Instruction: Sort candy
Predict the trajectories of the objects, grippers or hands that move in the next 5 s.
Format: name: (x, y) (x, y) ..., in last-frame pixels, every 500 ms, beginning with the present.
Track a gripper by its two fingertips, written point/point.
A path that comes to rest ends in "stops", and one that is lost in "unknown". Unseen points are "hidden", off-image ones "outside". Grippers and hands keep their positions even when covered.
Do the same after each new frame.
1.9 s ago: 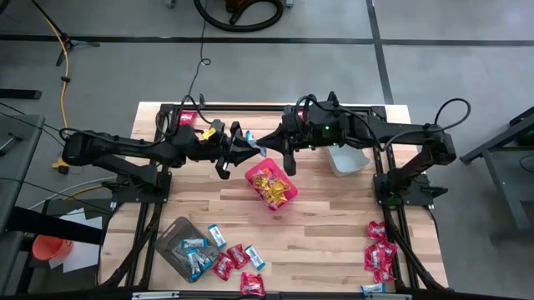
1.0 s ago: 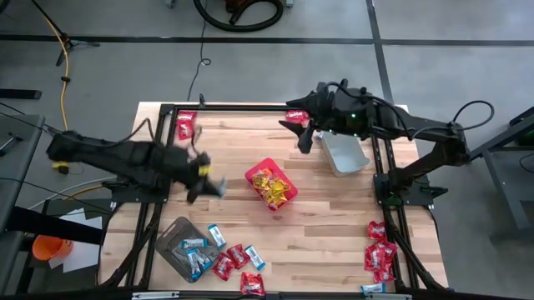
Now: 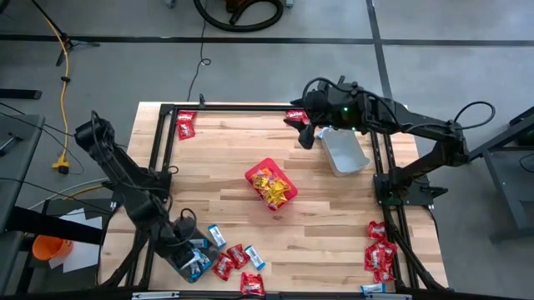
blue candy bar: (217, 236) (217, 236) (217, 236) (217, 236) (217, 236) (217, 236) (217, 236) (217, 236) (215, 234) (218, 218) (214, 218)
robot's left gripper: (183, 258)/(186, 263) (209, 225)/(210, 230) (231, 202)/(231, 212) (230, 215)/(225, 225) (224, 221)/(218, 230) (216, 218)/(211, 226) (217, 221)/(213, 230) (216, 225)/(213, 233) (212, 229)/(212, 229) (216, 212)/(216, 212) (185, 214)/(185, 214)
robot's right gripper: (285, 121)/(291, 104) (293, 131)/(298, 116) (319, 154)/(322, 139) (322, 163)/(324, 147) (313, 161)/(320, 148) (303, 169)/(311, 156) (306, 170)/(313, 156) stops

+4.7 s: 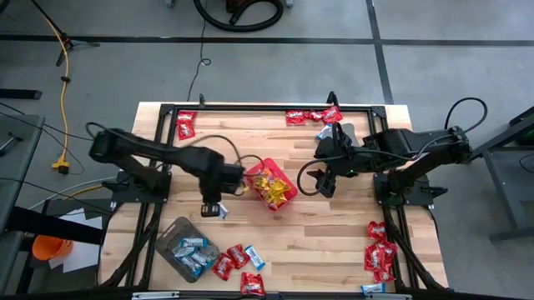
blue candy bar: (220, 209) (210, 223) (200, 237) (191, 245) (184, 244) stops
robot's left gripper: (214, 204)/(214, 204) (176, 235)/(176, 235) (175, 242)/(175, 248) (226, 222)/(226, 232) (251, 180)/(251, 189) (243, 175)/(243, 183) (243, 172)/(244, 179) (243, 170)/(244, 178) (238, 153)/(238, 161) (228, 132)/(229, 141) (230, 133)/(231, 142)
robot's right gripper: (308, 173)/(315, 158) (308, 170)/(315, 155) (308, 170)/(315, 155) (317, 180)/(324, 164) (327, 182)/(337, 168) (345, 272)/(349, 258) (365, 298)/(369, 283) (369, 293)/(372, 280) (361, 274)/(361, 273) (282, 210)/(282, 210) (218, 226)/(218, 226)

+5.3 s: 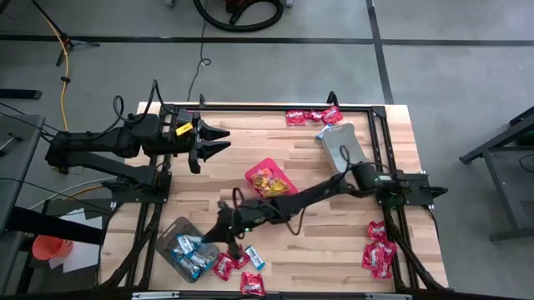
blue candy bar: (197, 240) (198, 260) (201, 256) stops
blue candy bar: (325, 132) (325, 132) (325, 132) (325, 132) (325, 132) (325, 132) (325, 132) (325, 132) (324, 131) (319, 128) (310, 122)
robot's left gripper: (230, 133)/(231, 142) (230, 133)/(231, 141) (230, 133)/(231, 141) (230, 131)/(231, 140) (235, 130)/(237, 139) (242, 162)/(243, 171) (241, 171)/(242, 177) (240, 167)/(243, 173) (240, 167)/(242, 173) (238, 170)/(239, 176) (221, 153)/(221, 160)
robot's right gripper: (203, 242)/(203, 242) (202, 260)/(201, 254) (212, 250)/(208, 238) (275, 209)/(271, 196) (314, 203)/(318, 194) (297, 157)/(304, 150) (303, 127)/(312, 120) (312, 135)/(318, 127) (317, 140)/(323, 132) (320, 134)/(321, 132) (290, 128)/(290, 128)

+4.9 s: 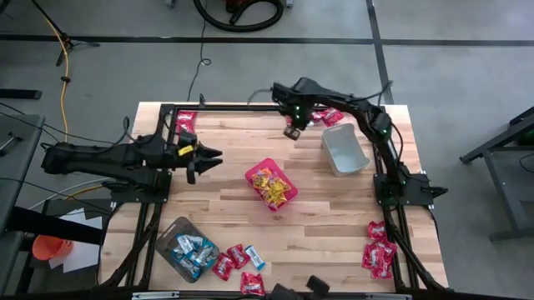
blue candy bar: (310, 122) hidden (247, 192) (229, 219) (203, 220) (203, 234) (203, 248) (203, 260) stops
robot's left gripper: (223, 154)/(223, 161) (221, 156)/(221, 163) (221, 156)/(220, 163) (221, 152)/(221, 157) (221, 151)/(221, 156) (221, 151)/(221, 156) (221, 151)/(221, 156) (221, 151)/(221, 156) (221, 151)/(221, 155) (221, 150)/(221, 156) (230, 164)/(230, 169)
robot's right gripper: (301, 130)/(301, 130) (256, 146)/(256, 145) (249, 200)/(249, 199) (230, 232)/(230, 232) (205, 227)/(205, 227) (204, 247)/(204, 247) (199, 258)/(199, 258) (202, 265)/(200, 256) (211, 243)/(208, 234) (263, 211)/(262, 199) (282, 232)/(284, 223)

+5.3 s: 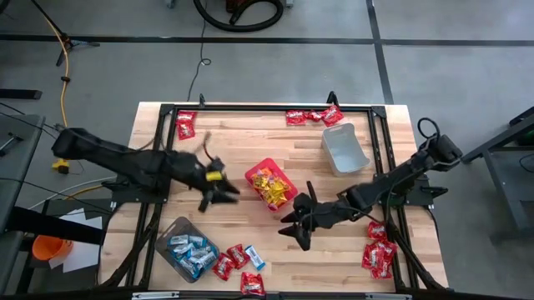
blue candy bar: (255, 257) (255, 257) (255, 257) (255, 258) (261, 247) (232, 223) (171, 250) stops
red candy packet: (238, 256) (238, 256) (238, 256) (240, 257) (251, 253) (223, 232) (163, 262) (162, 269) (160, 276) stops
robot's left gripper: (240, 194)/(238, 202) (259, 233)/(253, 243) (259, 246)/(253, 254) (257, 255)/(251, 263) (261, 246)/(261, 247) (232, 221)/(232, 222) (170, 252)/(170, 252) (173, 245)/(171, 254) (181, 231)/(178, 244) (184, 231)/(180, 243) (141, 264)/(142, 277)
robot's right gripper: (278, 231)/(281, 222) (288, 217)/(291, 208) (299, 206)/(303, 196) (300, 205)/(304, 195) (301, 203)/(305, 193) (301, 203)/(305, 193) (300, 197)/(305, 188) (299, 194)/(304, 185) (298, 197)/(304, 188) stops

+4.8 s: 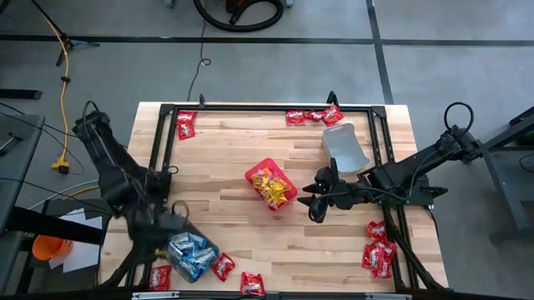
red candy packet: (160, 277) hidden (160, 278) (157, 280) (175, 264) (223, 220) (272, 177) hidden hidden (340, 155) (340, 155)
robot's left gripper: (168, 246)/(164, 258) (144, 290)/outside (154, 279)/(160, 289) (155, 273)/(160, 282) (149, 286)/(149, 286) (207, 230)/(207, 230) (274, 168)/(274, 168) (311, 154)/(311, 154) (341, 142)/(342, 142) (333, 140)/(336, 148) (304, 167)/(305, 177)
robot's right gripper: (298, 199)/(303, 190) (298, 197)/(303, 188) (298, 197)/(303, 187) (298, 197)/(303, 187) (298, 196)/(303, 187) (297, 198)/(302, 188) (312, 171)/(313, 159) (321, 144)/(326, 134) (323, 139)/(329, 130) (324, 140)/(330, 130) (322, 169)/(323, 157)

